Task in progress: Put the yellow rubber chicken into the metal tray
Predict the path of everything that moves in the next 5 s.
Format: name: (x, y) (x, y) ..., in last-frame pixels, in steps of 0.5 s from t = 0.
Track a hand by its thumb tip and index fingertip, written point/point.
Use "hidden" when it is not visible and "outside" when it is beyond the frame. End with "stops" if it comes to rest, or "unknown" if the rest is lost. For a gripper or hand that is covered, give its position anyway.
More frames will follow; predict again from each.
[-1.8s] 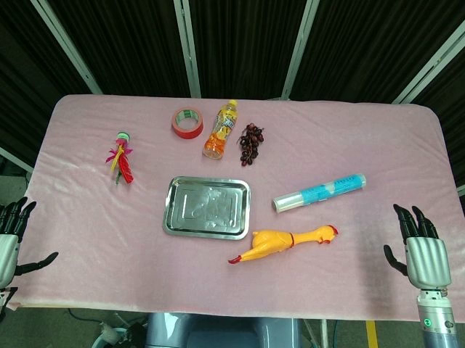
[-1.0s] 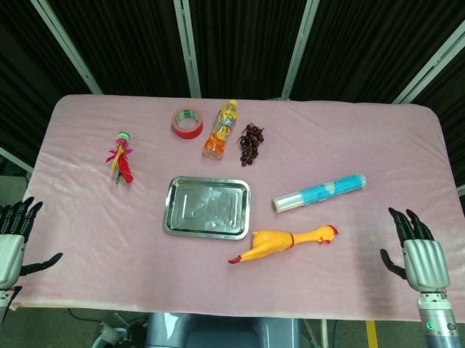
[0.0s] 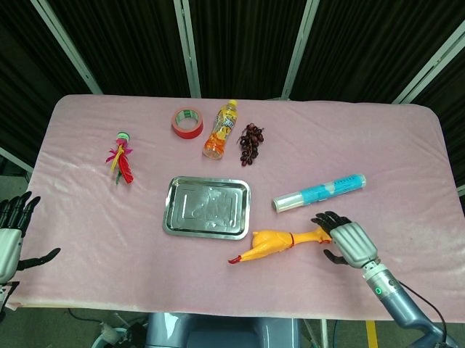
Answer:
yellow rubber chicken: (283, 241) (283, 241) (280, 240) (281, 238) (293, 235) (289, 237) (269, 235) (256, 233) (251, 231) stops
left robot hand: (60, 249)/(40, 197) (57, 249)/(38, 198) (56, 250)/(36, 198) (56, 250)/(36, 199) (74, 249)/(61, 196) (124, 251)/(123, 194) (182, 252)/(191, 193) (215, 251)/(225, 194) (231, 246)/(238, 196) (234, 238)/(237, 205) (234, 234)/(234, 210)
right robot hand: (325, 251)/(312, 220) (306, 254)/(291, 229) (295, 248)/(284, 229) (297, 242)/(288, 227) (310, 238)/(301, 225) (308, 240)/(298, 226) (289, 237)/(279, 224) (277, 234)/(266, 221) (273, 233)/(263, 220) stops

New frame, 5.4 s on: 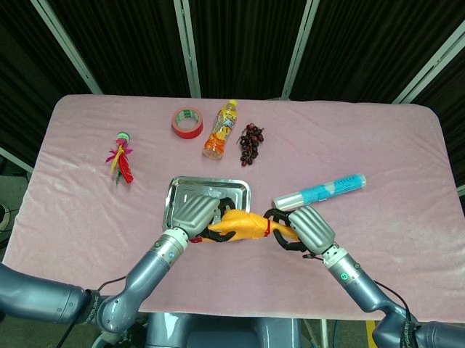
yellow rubber chicken: (252, 226) (257, 222) (258, 221) (259, 220) (260, 222) (261, 224) (256, 226) (255, 226) (257, 226) (261, 226) (264, 218)
left robot hand: (235, 233)/(234, 209) (231, 233)/(234, 186) (233, 233)/(236, 191) (236, 226)/(239, 201) (237, 226)/(240, 202) (234, 233)/(235, 179) (240, 235)/(243, 196) (242, 233)/(245, 206) (242, 236)/(242, 189) (237, 233)/(237, 178) (200, 224)/(196, 164)
right robot hand: (275, 231)/(265, 217) (279, 225)/(269, 212) (280, 225)/(270, 212) (281, 227)/(272, 214) (281, 228)/(272, 215) (283, 229)/(272, 216) (279, 231)/(268, 218) (278, 232)/(267, 219) (279, 231)/(268, 218) (283, 230)/(272, 217) (286, 223)/(276, 210)

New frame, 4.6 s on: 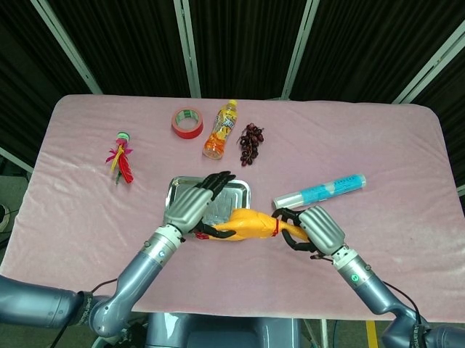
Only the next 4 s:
yellow rubber chicken: (262, 225) (265, 216) (239, 214) (216, 210) (211, 209) (211, 212) stops
left robot hand: (235, 232)/(235, 176) (191, 223)/(187, 161) (149, 220)/(137, 161) (115, 218)/(95, 161) (111, 217)/(92, 163) (109, 216)/(88, 163) (104, 215)/(84, 161) (89, 218)/(67, 164) (68, 233)/(41, 181)
right robot hand: (283, 230)/(273, 217) (286, 221)/(277, 208) (259, 216)/(250, 204) (236, 210)/(226, 200) (229, 209)/(220, 198) (225, 215)/(213, 190) (236, 207)/(223, 177) (297, 188)/(288, 170) (365, 206)/(361, 180)

